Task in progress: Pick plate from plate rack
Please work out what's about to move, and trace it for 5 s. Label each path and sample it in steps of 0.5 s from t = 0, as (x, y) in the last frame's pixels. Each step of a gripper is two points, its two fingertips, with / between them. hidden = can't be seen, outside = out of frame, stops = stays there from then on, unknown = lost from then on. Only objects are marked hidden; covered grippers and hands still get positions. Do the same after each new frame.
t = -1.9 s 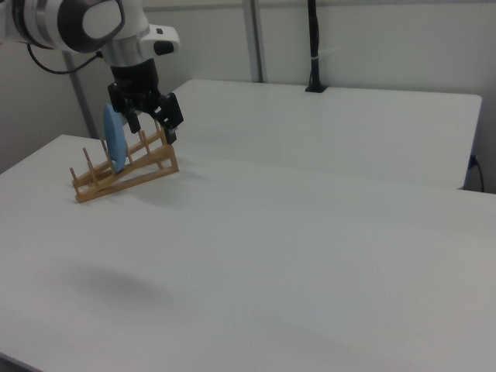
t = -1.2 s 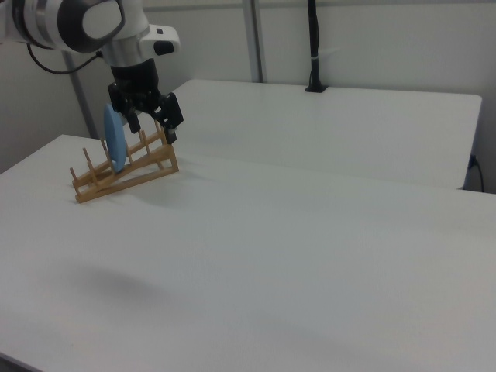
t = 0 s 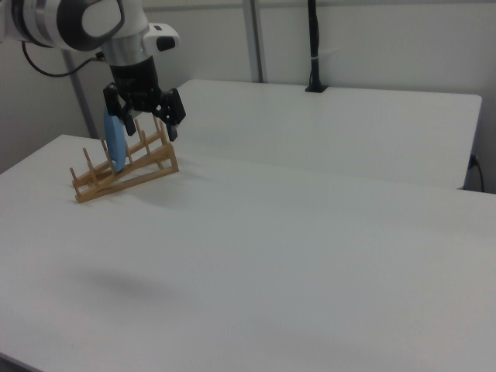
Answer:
blue plate: (115, 138) (115, 138) (115, 138) (115, 138) (115, 138) (115, 138) (115, 138) (115, 138) (113, 135) (109, 130) (106, 124)
gripper: (171, 138)/(134, 134) (146, 108)/(109, 113) (134, 103)/(104, 112) (122, 110)/(97, 119) (121, 108)/(99, 114) (121, 110)/(101, 116) (123, 120)/(106, 127) (123, 123)/(111, 127) (120, 124)/(114, 126) (116, 125)/(115, 125) (113, 124)/(111, 124)

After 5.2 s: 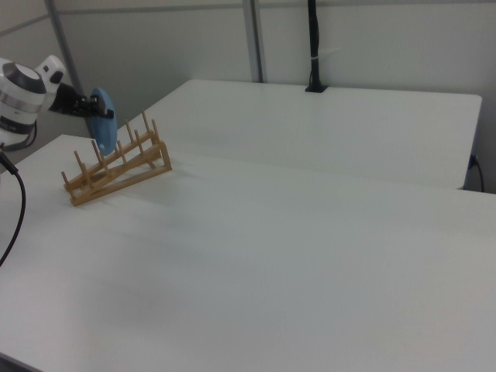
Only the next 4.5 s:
blue plate: (104, 122) (112, 120) (120, 117) (139, 156) (161, 202) (175, 232) (185, 253) (187, 259) stops
gripper: (111, 115)/(110, 115) (119, 93)/(118, 94) (135, 98)/(133, 98) (156, 134)/(153, 135) (194, 178)/(191, 178) (216, 227)/(213, 227) (226, 241)/(224, 242) (237, 240)/(216, 243) (246, 218)/(208, 222) (221, 174)/(187, 168)

